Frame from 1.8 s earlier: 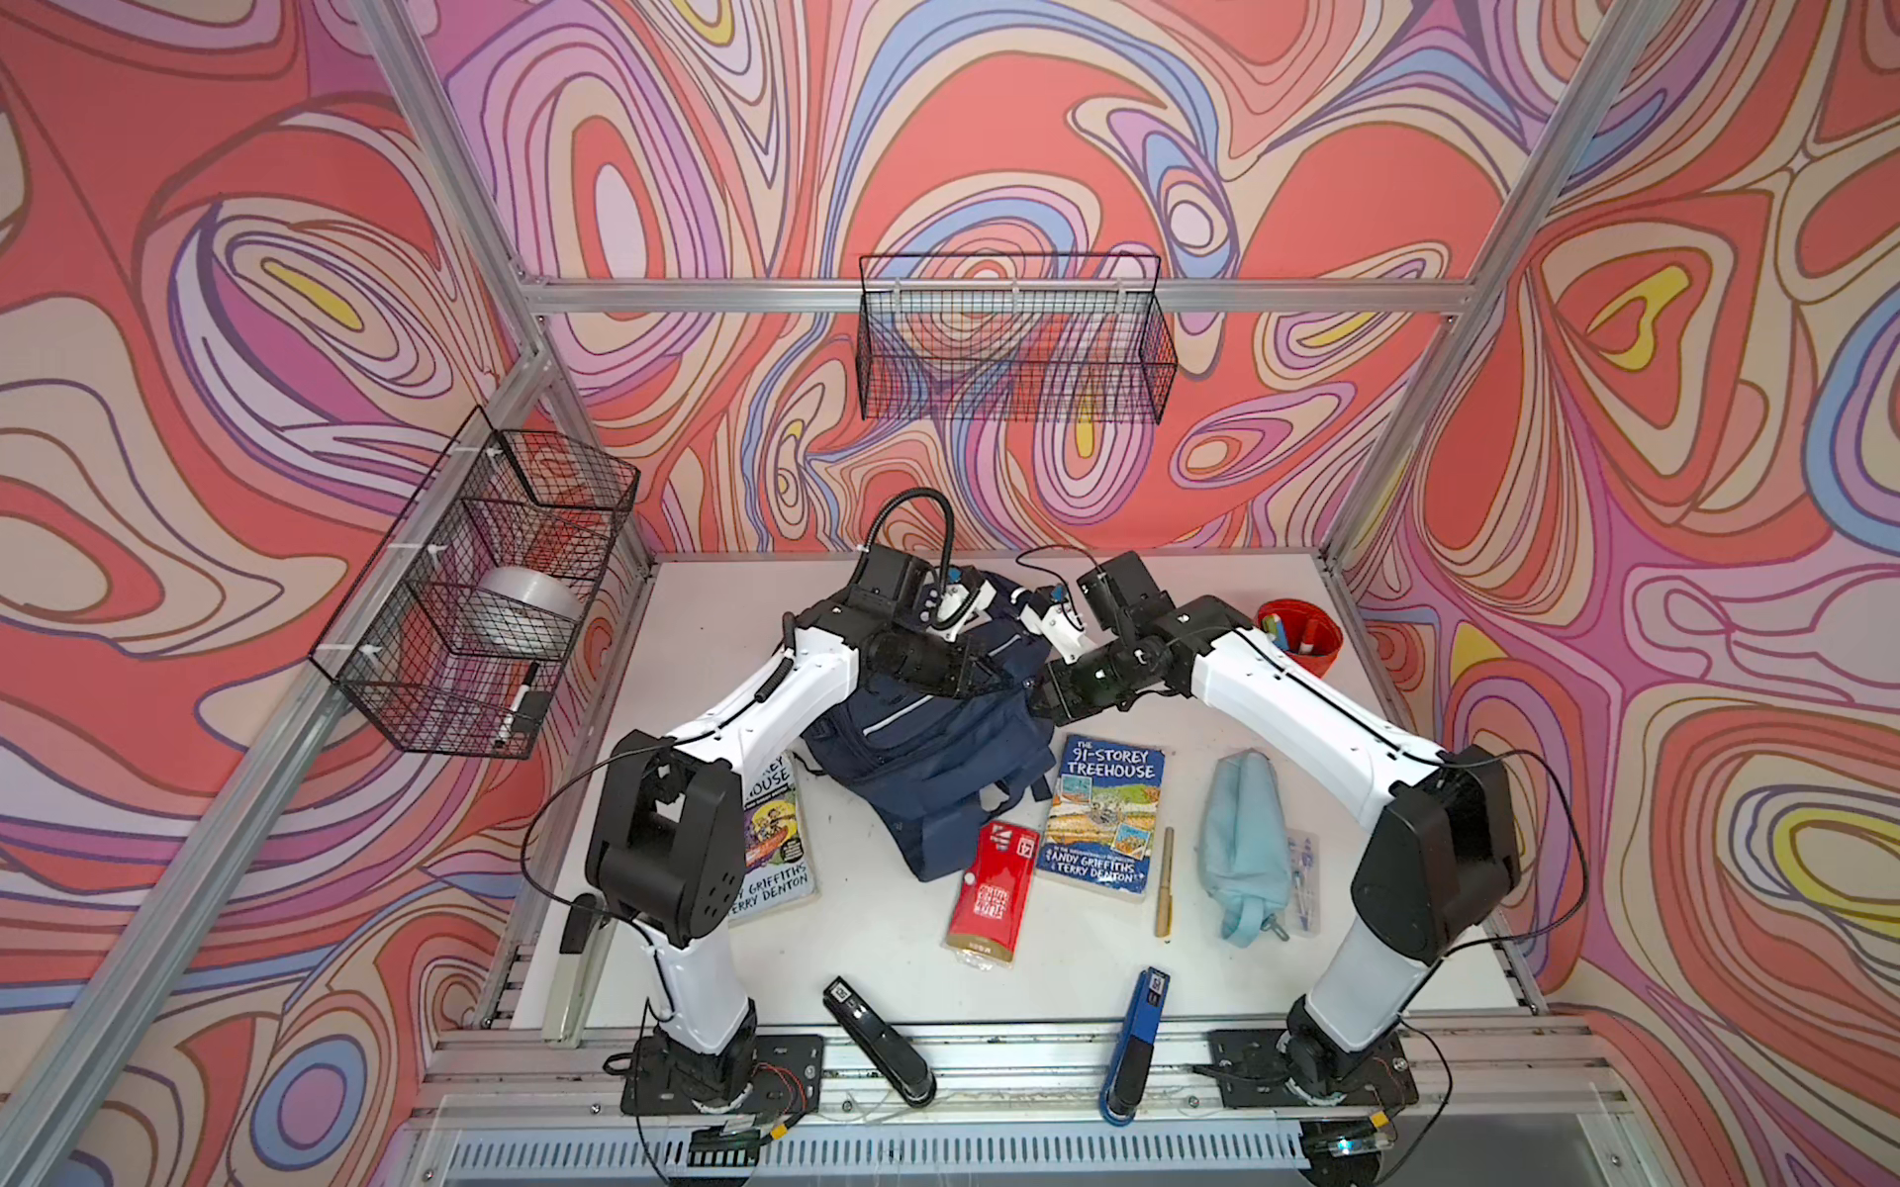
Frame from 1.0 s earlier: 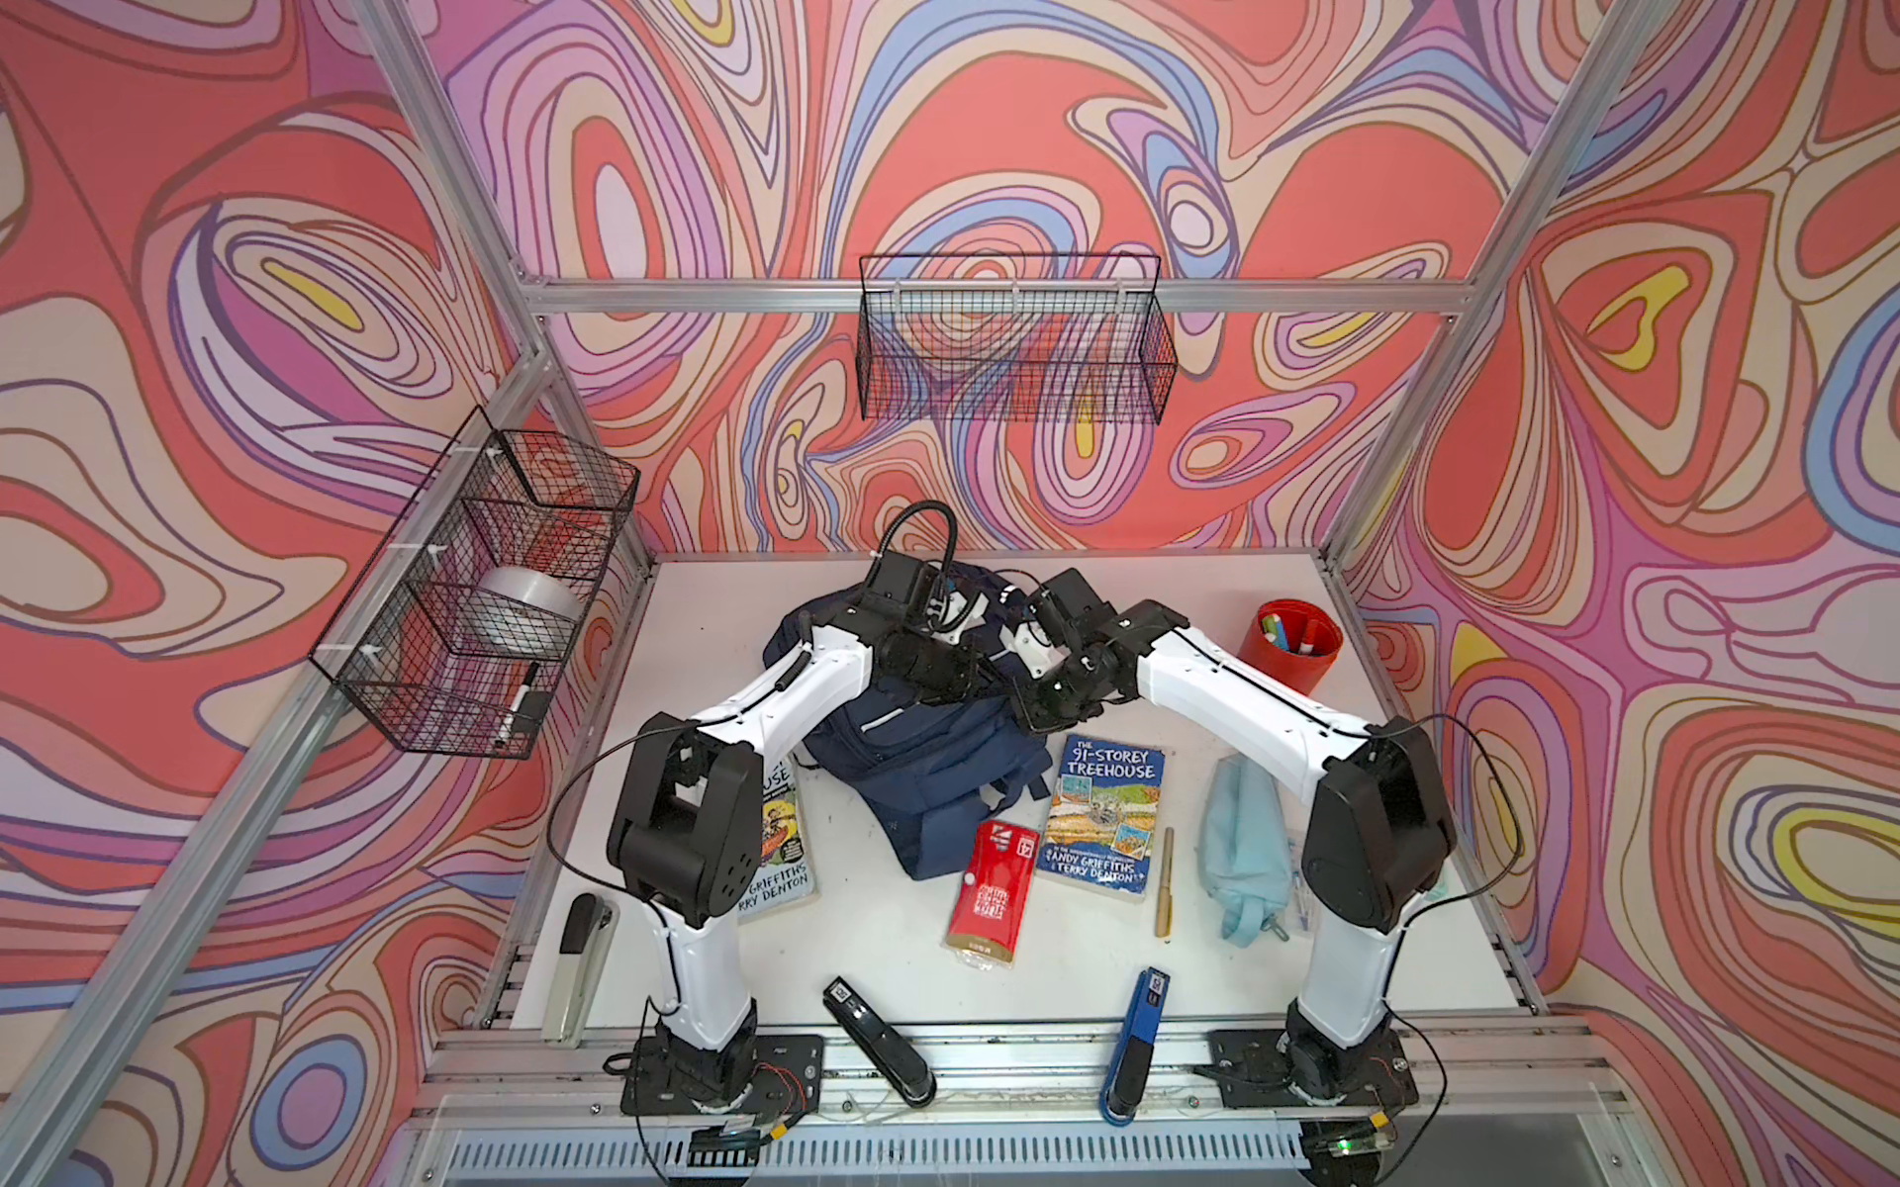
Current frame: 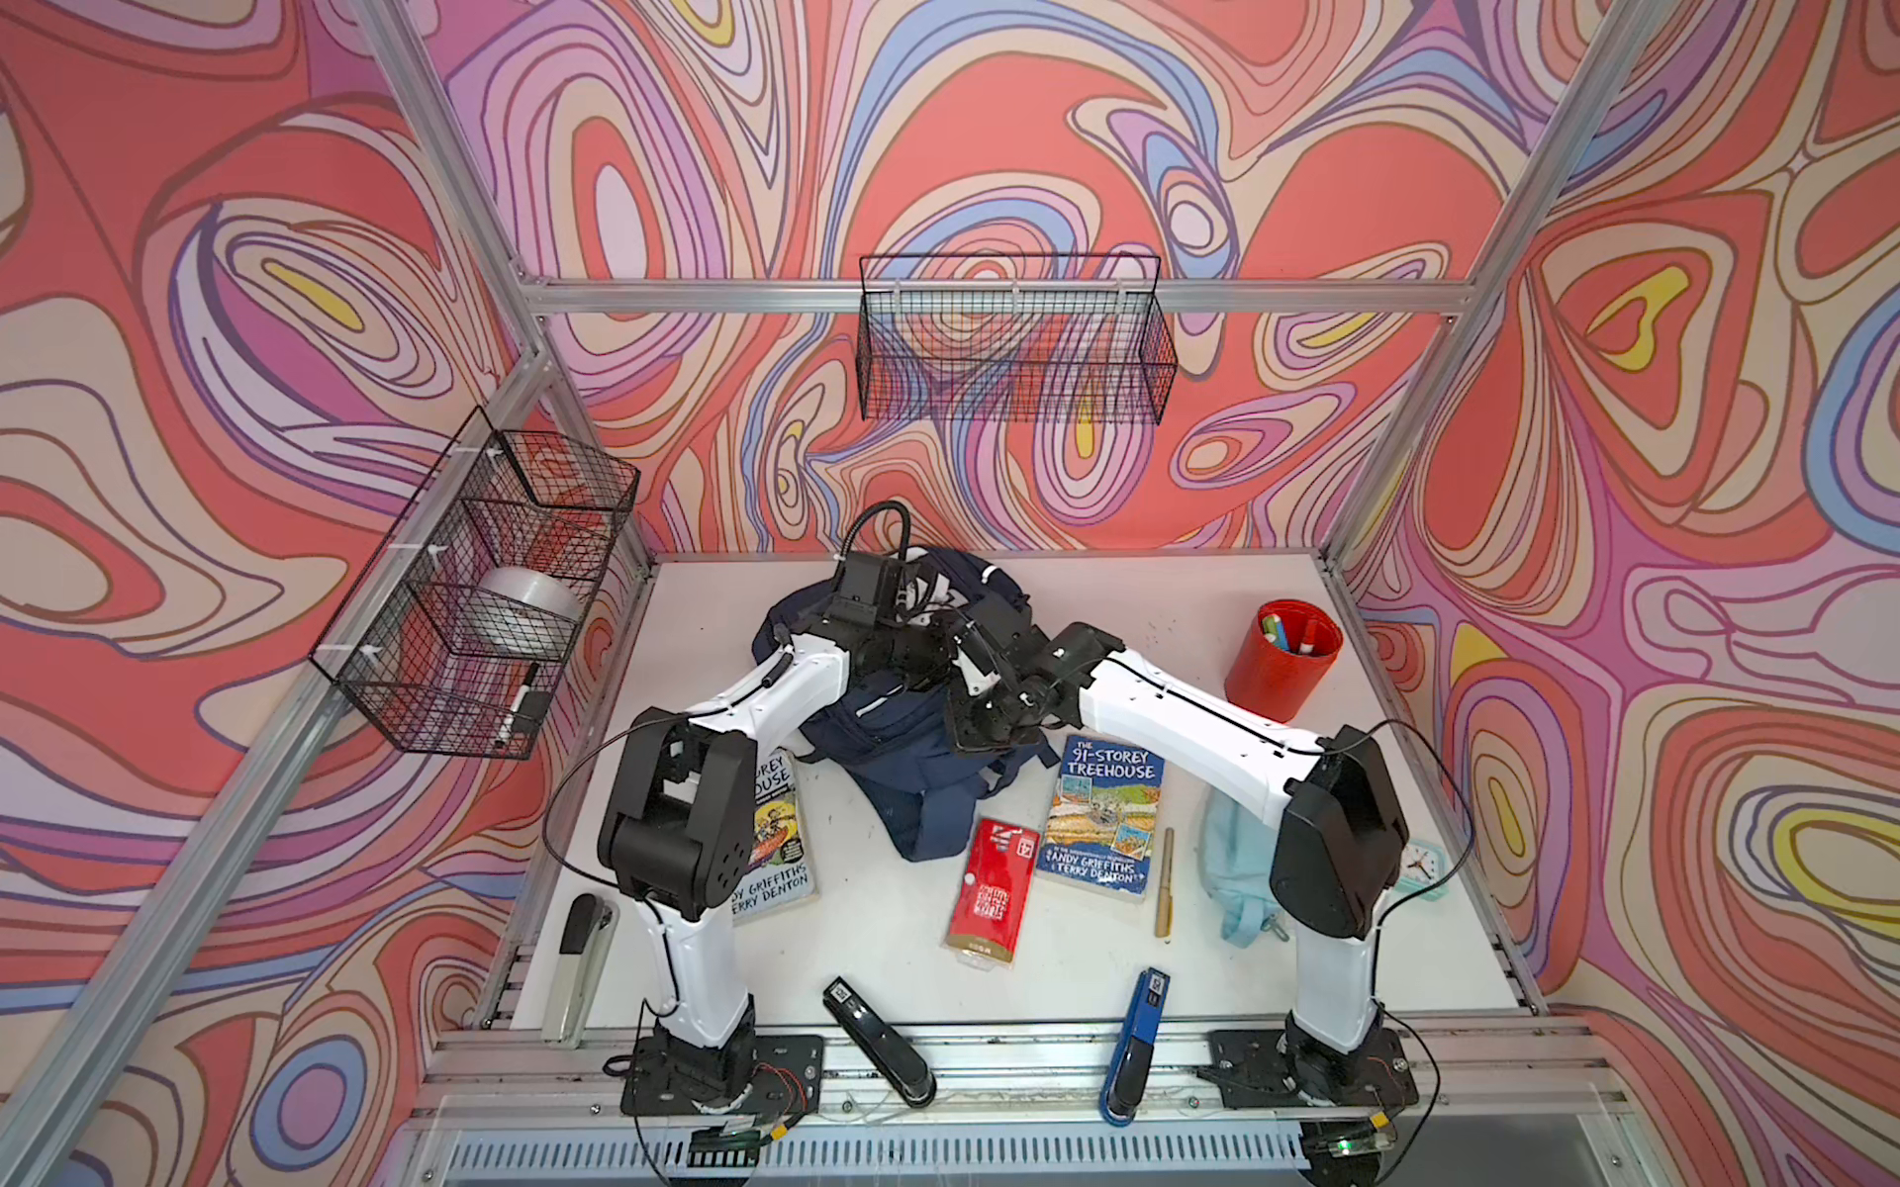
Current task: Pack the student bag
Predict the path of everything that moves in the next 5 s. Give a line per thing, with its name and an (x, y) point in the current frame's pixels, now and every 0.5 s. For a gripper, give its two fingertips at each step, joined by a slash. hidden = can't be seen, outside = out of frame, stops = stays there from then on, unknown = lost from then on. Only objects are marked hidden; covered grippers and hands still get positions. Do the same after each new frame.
left gripper: (956, 659)/(959, 650) (953, 656)/(956, 644) (919, 637)/(918, 623) (888, 684)/(883, 668) (889, 723)/(887, 708) (924, 706)/(928, 697) (962, 675)/(971, 669) (964, 651)/(973, 647) (960, 648)/(969, 644) (947, 661)/(955, 655) (919, 660)/(923, 651)
right gripper: (953, 721)/(962, 739) (941, 748)/(950, 766) (920, 756)/(929, 774) (915, 758)/(924, 774) (947, 737)/(955, 750) (991, 725)/(997, 737) (1014, 734)/(1020, 746) (977, 754)/(983, 766) (907, 774)/(916, 786) (871, 784)/(880, 796) (894, 787)/(903, 800)

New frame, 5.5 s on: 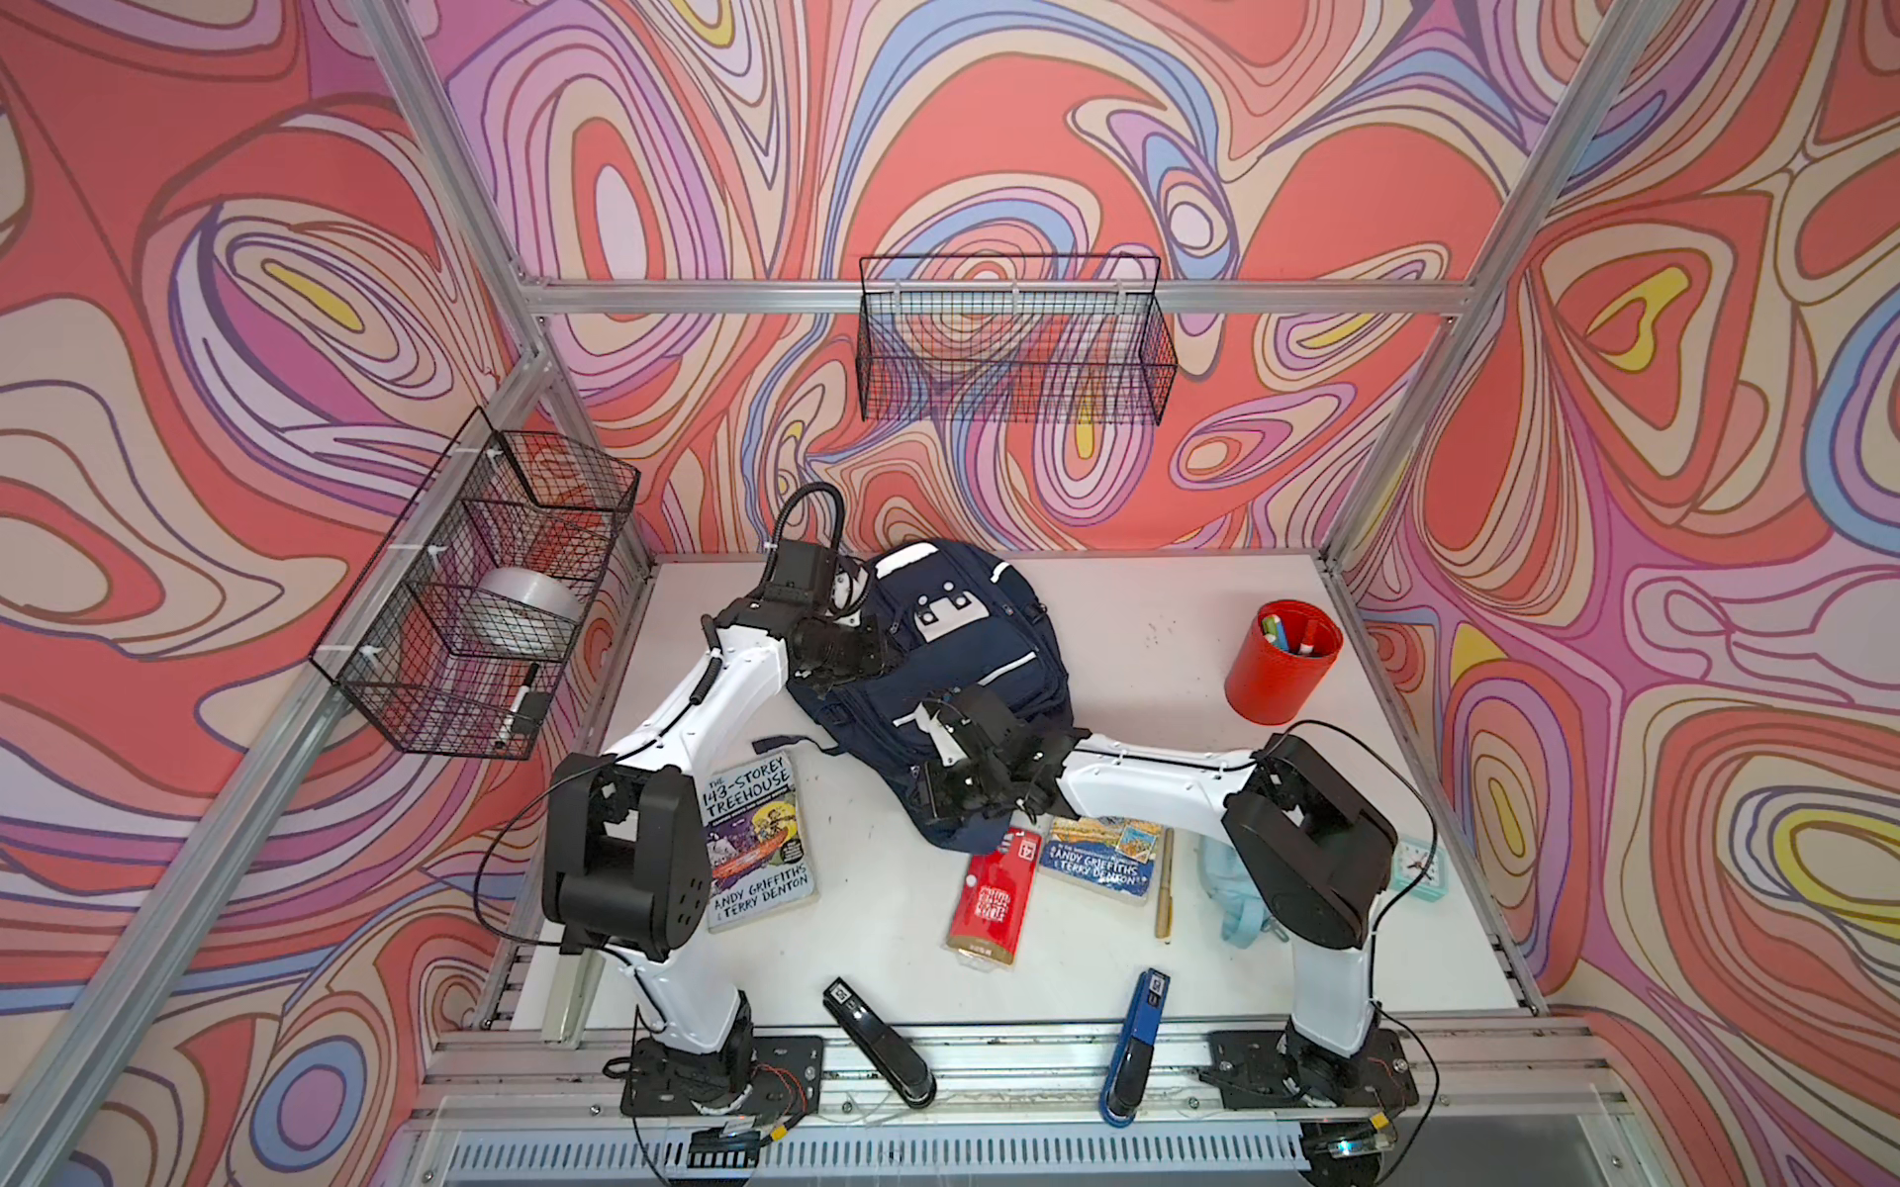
navy blue backpack: (935, 680) (932, 680) (923, 677) (921, 674) (900, 680) (885, 685) (883, 685) (882, 685) (883, 690) (890, 699) (897, 703)
left gripper: (891, 659)/(891, 647) (920, 706)/(929, 691) (983, 733)/(994, 721) (992, 740)/(1006, 730) (941, 721)/(954, 714) (914, 706)/(926, 700) (955, 722)/(967, 716) (985, 730)/(996, 724) (969, 699)/(977, 692) (944, 668)/(950, 659) (943, 668)/(949, 659)
right gripper: (917, 789)/(926, 804) (938, 786)/(947, 801) (1030, 715)/(1033, 730) (1030, 727)/(1033, 739) (1016, 730)/(1019, 742) (1010, 733)/(1013, 745) (1026, 725)/(1029, 737) (1035, 718)/(1038, 730) (1026, 721)/(1029, 733) (1024, 717)/(1028, 733) (1060, 729)/(1065, 751)

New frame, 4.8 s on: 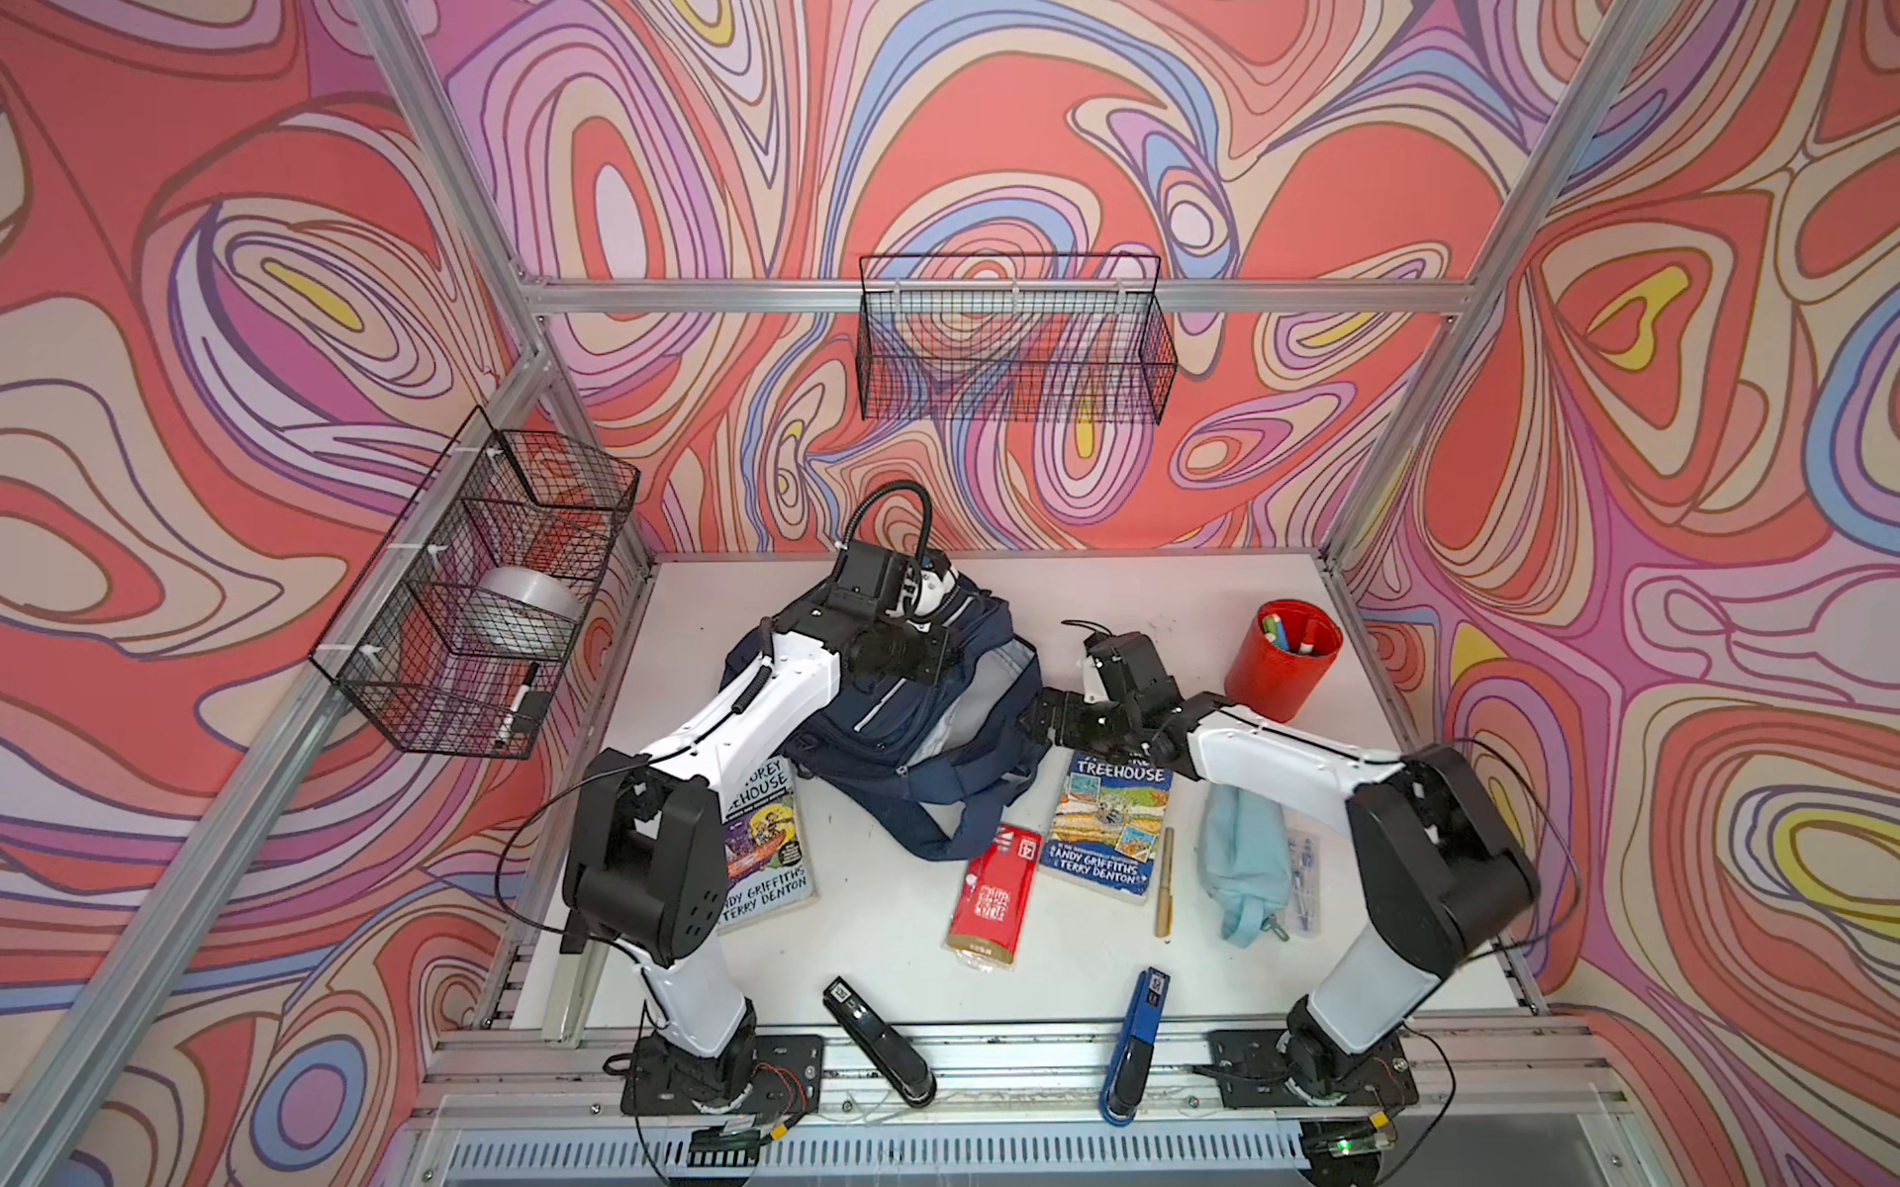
navy blue backpack: (897, 703) (897, 703) (897, 703) (897, 703) (897, 703) (897, 703) (904, 697) (914, 688) (923, 680) stops
blue 91-Storey Treehouse book: (1107, 816) (1107, 814) (1101, 811) (1096, 799) (1107, 765) (1089, 690) hidden hidden hidden hidden hidden
left gripper: (941, 665)/(947, 656) (945, 672)/(951, 663) (947, 677)/(953, 668) (946, 677)/(952, 668) (942, 677)/(948, 668) (946, 681)/(952, 672) (953, 668)/(958, 659) (960, 650)/(964, 641) (968, 632)/(971, 623) (964, 634)/(967, 623) (929, 653)/(929, 626)
right gripper: (1027, 712)/(1033, 733) (1098, 749)/(1102, 772) (1134, 766)/(1137, 786) (1132, 750)/(1135, 762) (1149, 721)/(1152, 730) (1138, 650)/(1141, 659) (1093, 644)/(1095, 653) (1041, 654)/(1044, 665) (989, 665)/(992, 677) (1033, 624)/(1033, 655) (1018, 646)/(1024, 685)

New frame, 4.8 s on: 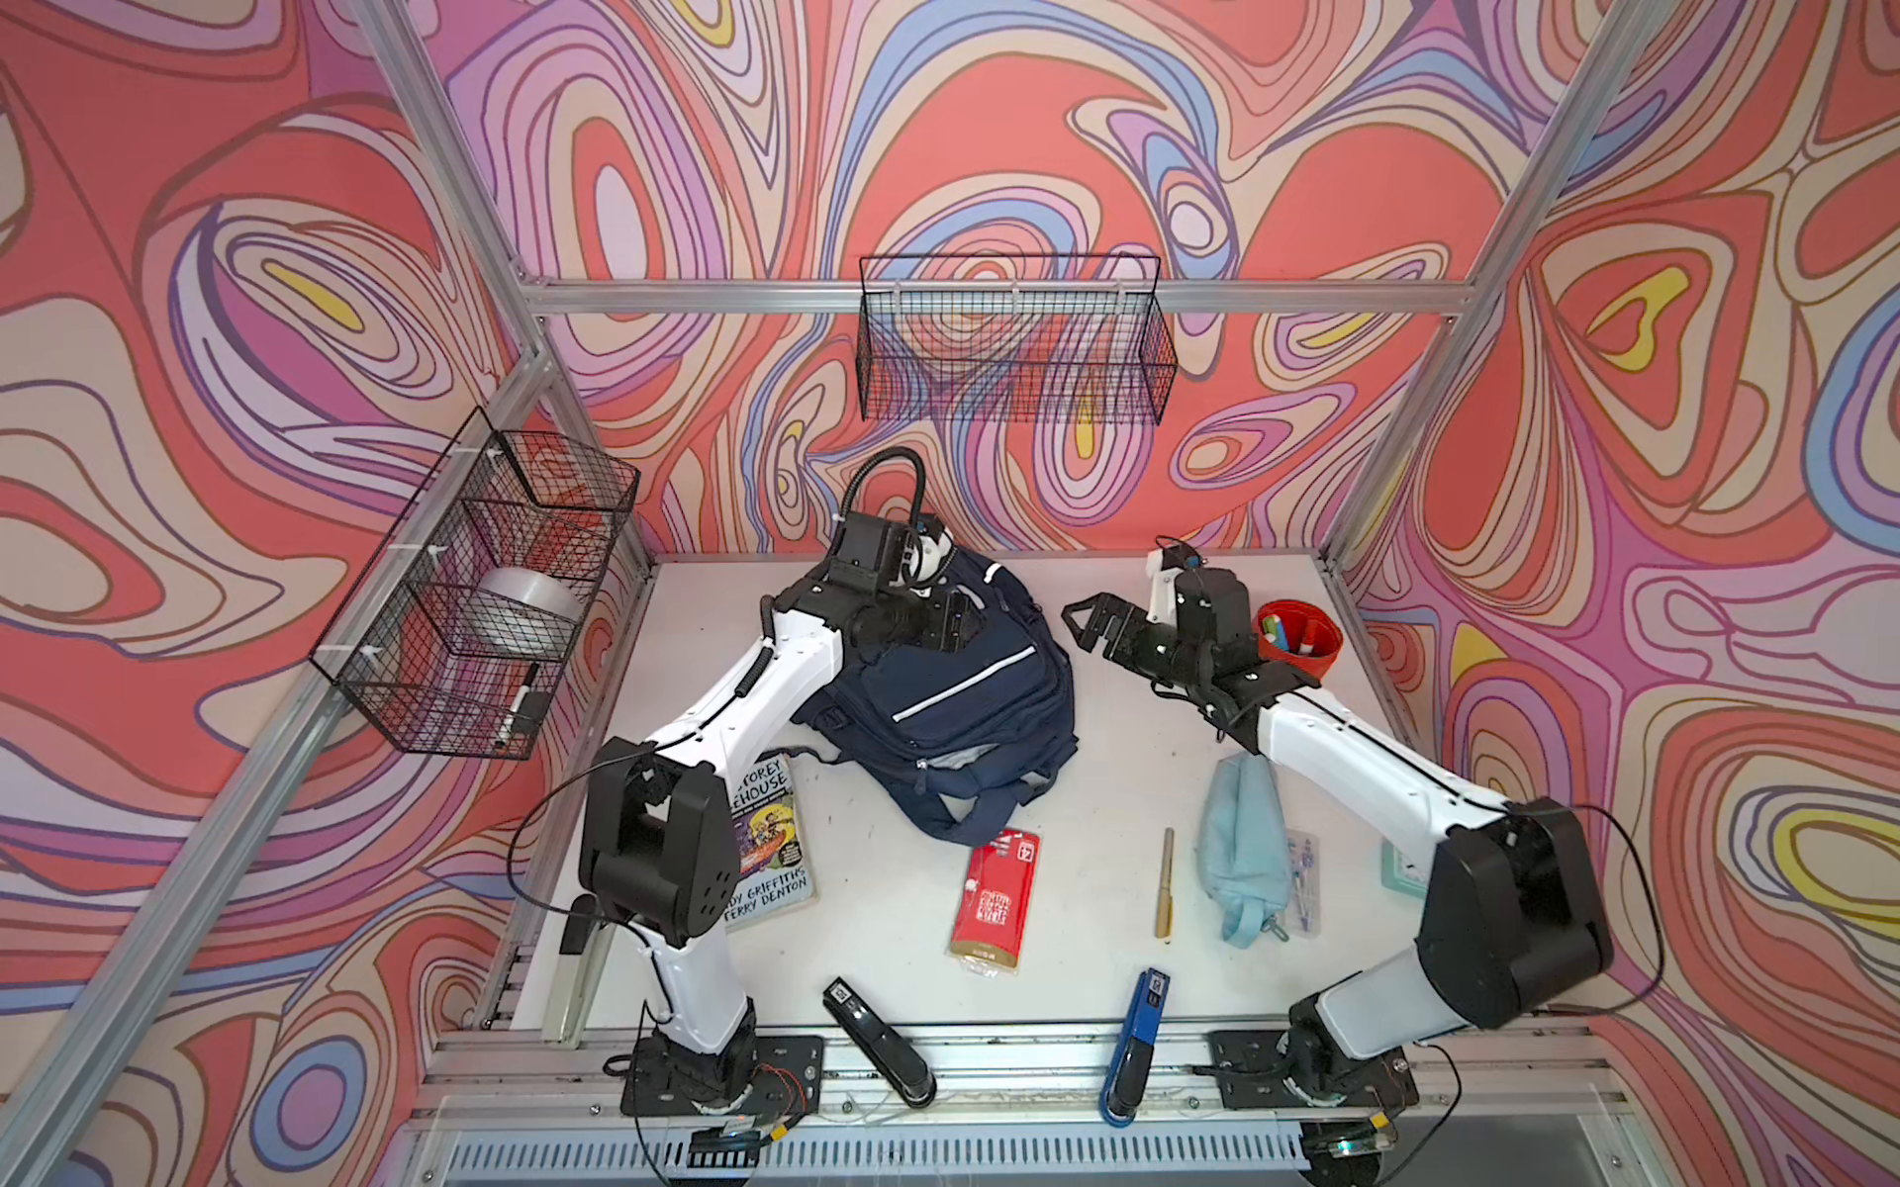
pale 143-Storey Treehouse book: (754, 840) (754, 840) (754, 840) (754, 840) (746, 840) (759, 840) (791, 823) (794, 808) (818, 756) (916, 686) (1047, 679)
left gripper: (968, 632)/(971, 617) (870, 685)/(867, 638) (802, 792)/(787, 751) (751, 865)/(762, 834) (743, 869)/(757, 840) (737, 853)/(754, 823) (747, 871)/(762, 844) (745, 858)/(759, 827) (749, 807)/(764, 769) (813, 745)/(826, 704) (937, 745)/(952, 720)
right gripper: (1069, 608)/(1078, 644) (941, 703)/(944, 748) (811, 777)/(819, 822) (783, 808)/(791, 850) (781, 816)/(787, 849) (795, 819)/(798, 843) (818, 808)/(821, 823) (819, 794)/(822, 805) (854, 752)/(857, 764) (953, 698)/(955, 710) (1072, 691)/(1073, 703)

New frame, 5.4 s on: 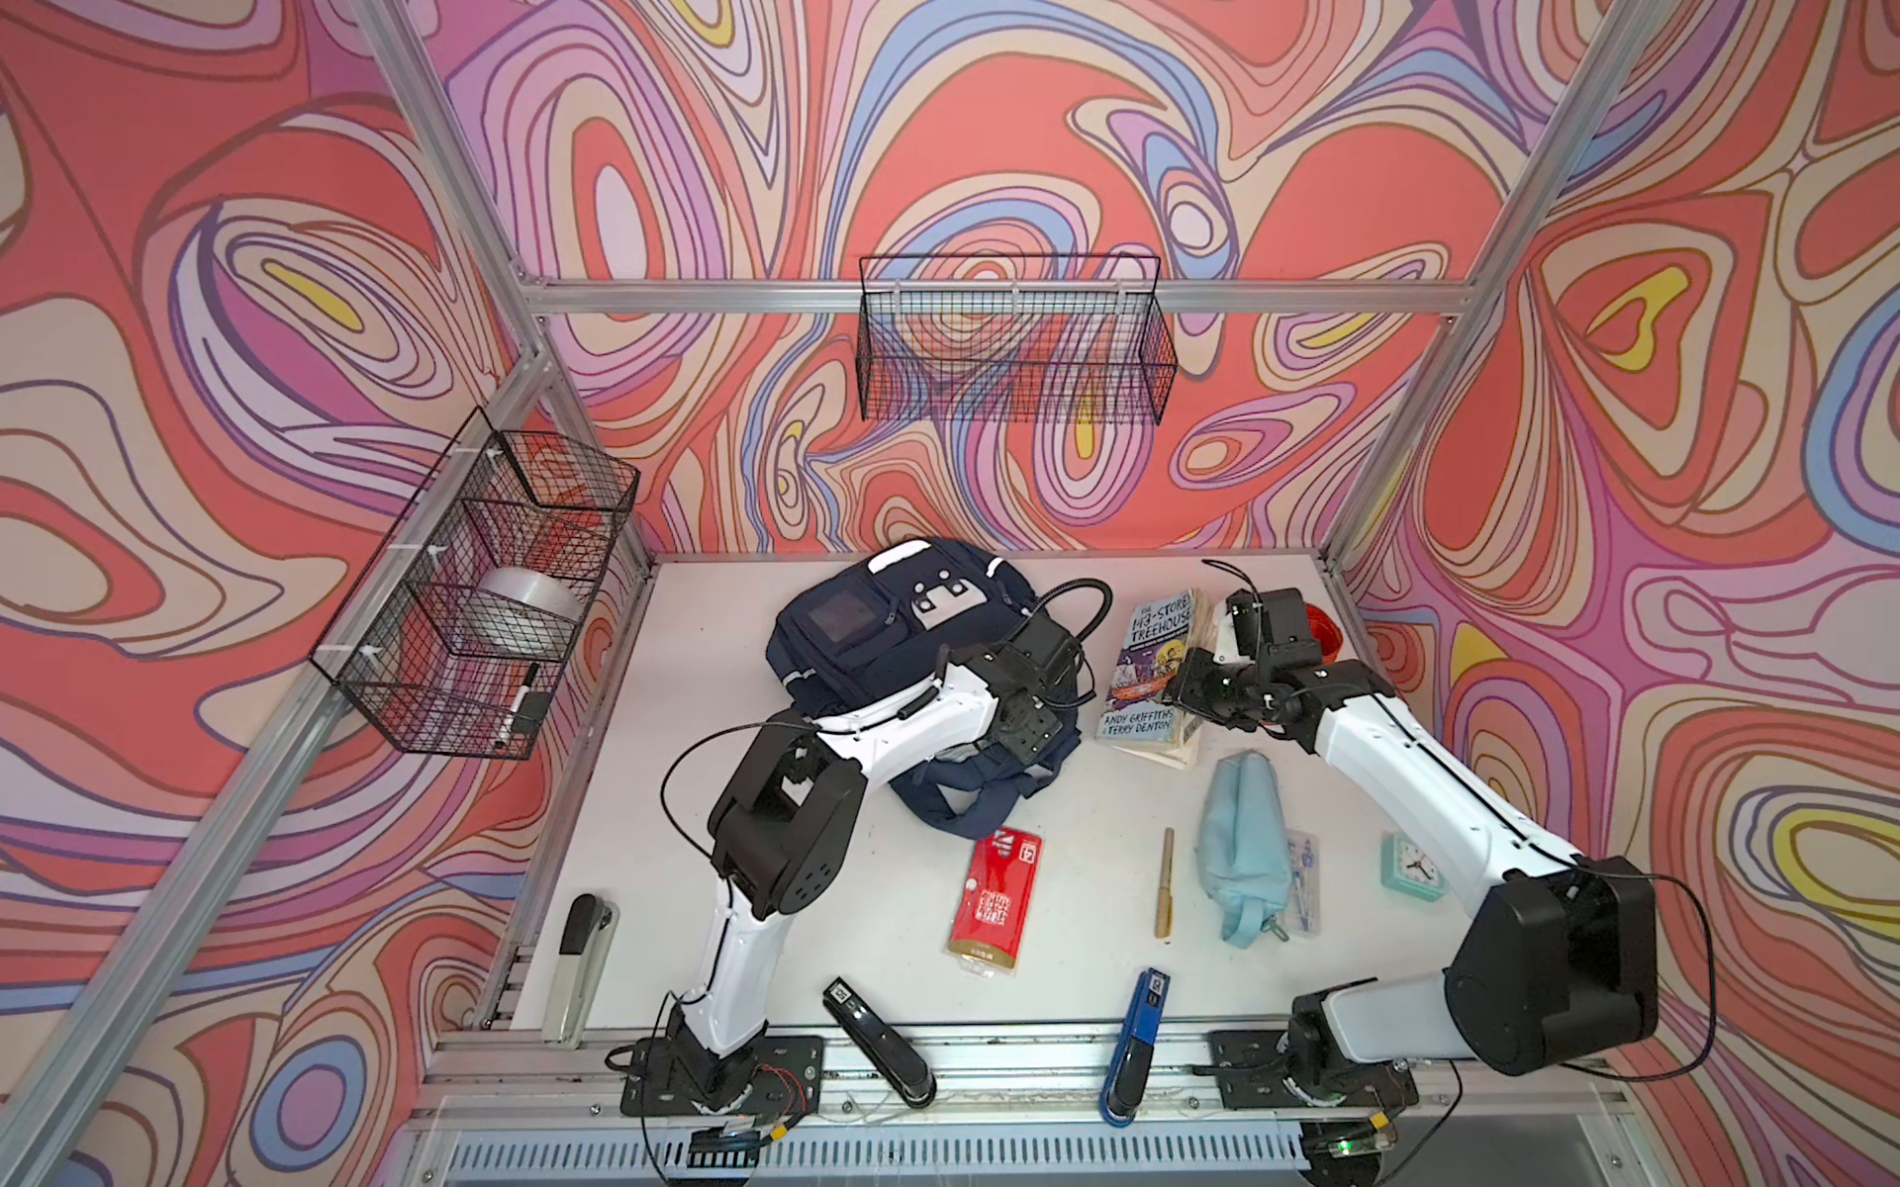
pale 143-Storey Treehouse book: (1152, 674) (1137, 671) (1122, 669) (1121, 663) (1128, 664) (1134, 674) (1128, 671) (1096, 653) (1039, 656) (1019, 681) (985, 678)
left gripper: (1036, 745)/(1054, 733) (1016, 715)/(1030, 705) (996, 685)/(1007, 676) (990, 704)/(1003, 693) (1010, 728)/(1024, 717) (1045, 730)/(1057, 721) (1033, 680)/(1042, 671) (1021, 674)/(1030, 665) (989, 626)/(997, 617) stops
right gripper: (1167, 685)/(1167, 697) (1156, 682)/(1156, 692) (1144, 678)/(1144, 687) (1142, 672)/(1142, 682) (1147, 673)/(1147, 685) (1155, 683)/(1155, 694) (1149, 680)/(1149, 691) (1122, 656)/(1122, 668) (1069, 668)/(1069, 680) (1051, 687)/(1051, 699) (1005, 684)/(1005, 696)

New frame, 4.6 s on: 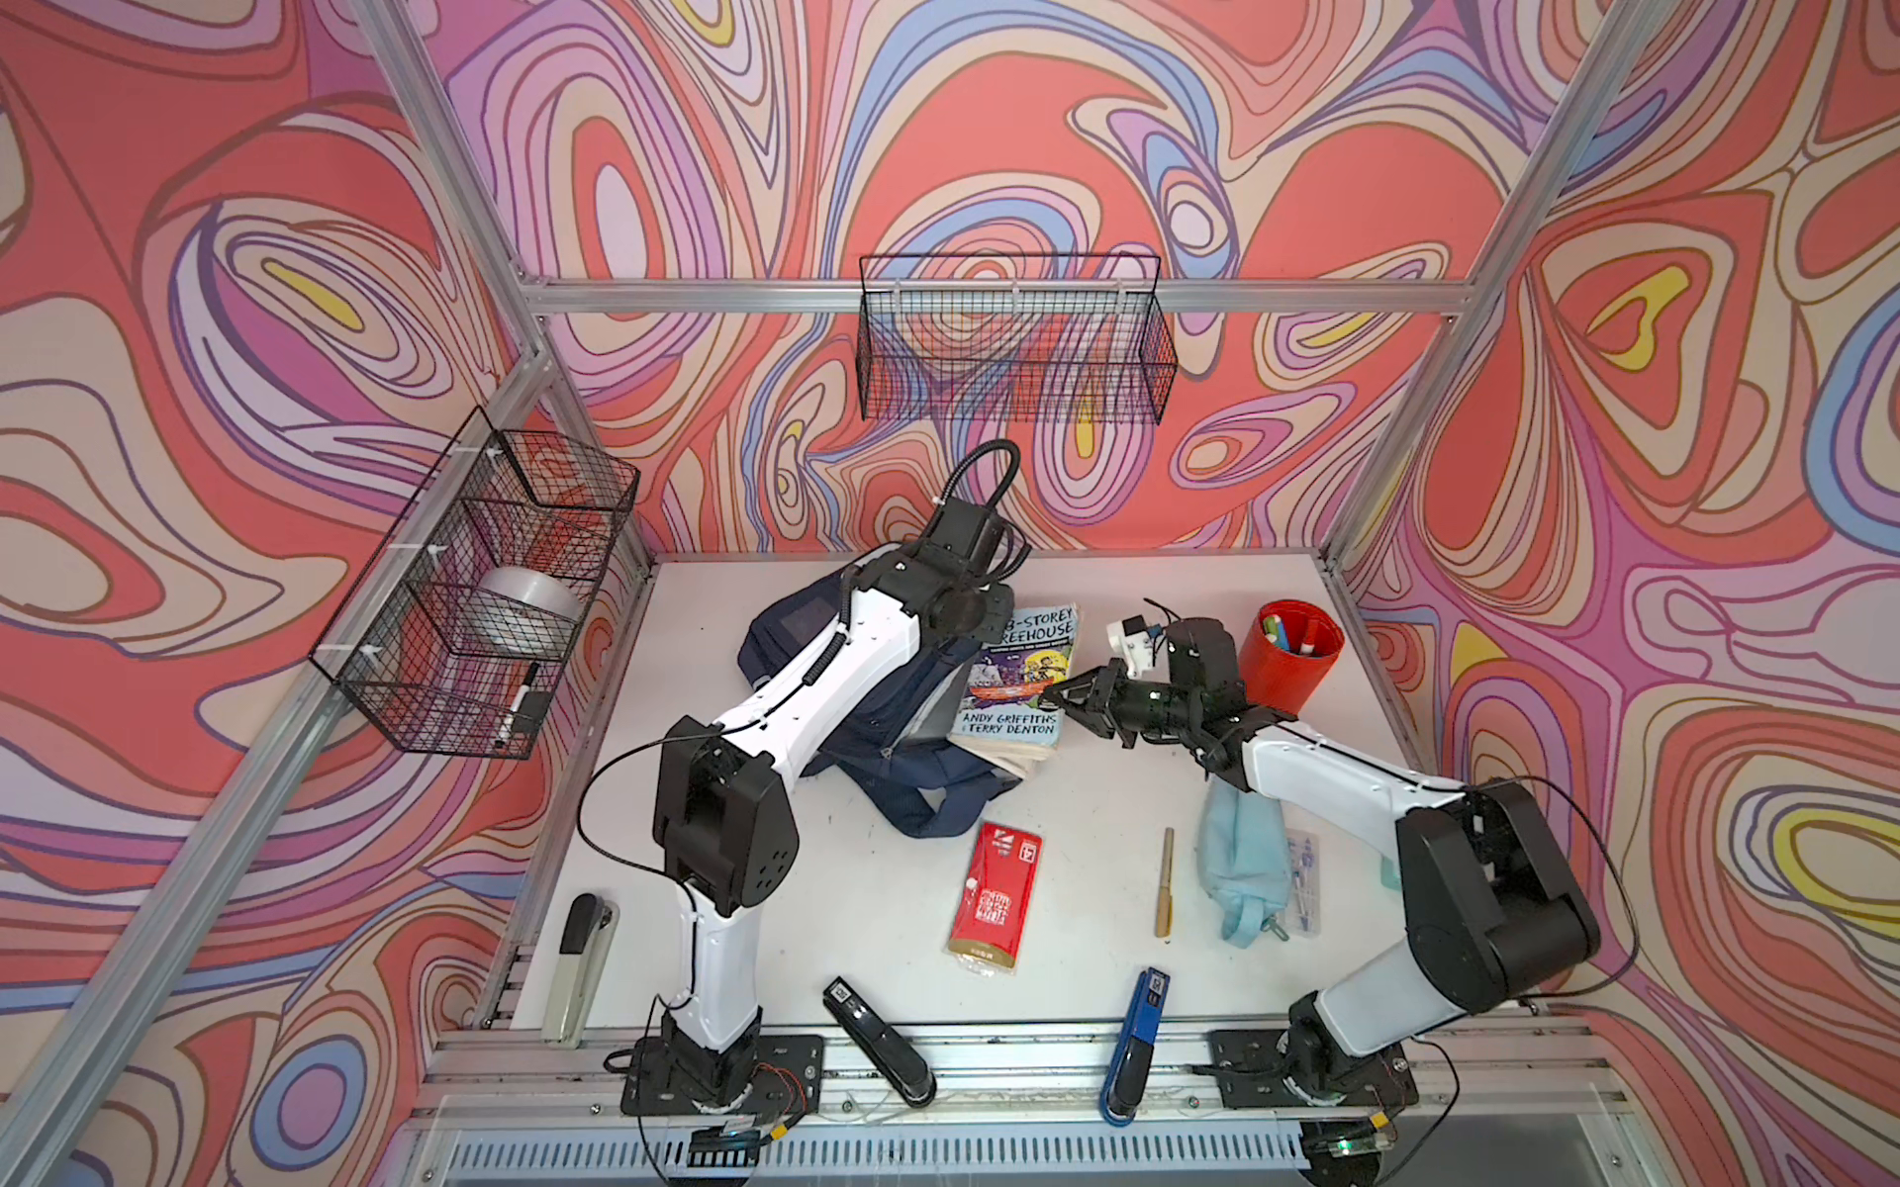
pale 143-Storey Treehouse book: (1015, 685) (977, 677) hidden hidden hidden hidden hidden hidden hidden hidden hidden
left gripper: (992, 626)/(1001, 617) (992, 611)/(1001, 602) (992, 611)/(1001, 602) (992, 623)/(1001, 614) (951, 613)/(956, 595) (882, 692)/(880, 668) (836, 775)/(836, 754) (837, 794)/(842, 780) (861, 785)/(863, 773) (863, 769)/(863, 757) (815, 769)/(813, 757)
right gripper: (1048, 691)/(1048, 703) (994, 683)/(994, 694) (962, 677)/(962, 688) (968, 677)/(968, 697) (964, 723)/(968, 750) (912, 754)/(916, 782) (859, 760)/(860, 781) (847, 754)/(847, 769) (876, 745)/(877, 760) (935, 743)/(942, 755) (997, 721)/(1003, 733)

